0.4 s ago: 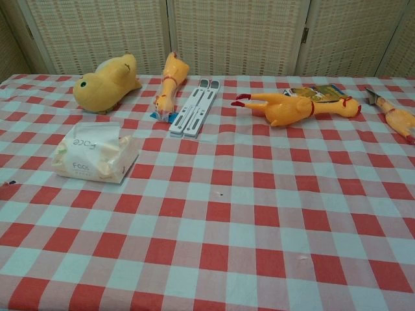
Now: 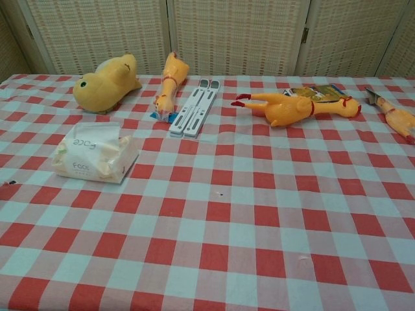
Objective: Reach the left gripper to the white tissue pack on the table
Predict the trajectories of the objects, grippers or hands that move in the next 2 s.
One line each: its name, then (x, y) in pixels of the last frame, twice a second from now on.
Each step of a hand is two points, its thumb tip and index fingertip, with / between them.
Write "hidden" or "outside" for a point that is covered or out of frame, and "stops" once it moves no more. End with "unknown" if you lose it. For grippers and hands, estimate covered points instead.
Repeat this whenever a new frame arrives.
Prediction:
white tissue sheet: (93, 139) (93, 139) (93, 139) (92, 138) (75, 117)
left robot hand: outside (0, 157)/(29, 118) (65, 143)/(90, 108) (67, 129)/(79, 116) (37, 89)/(44, 85)

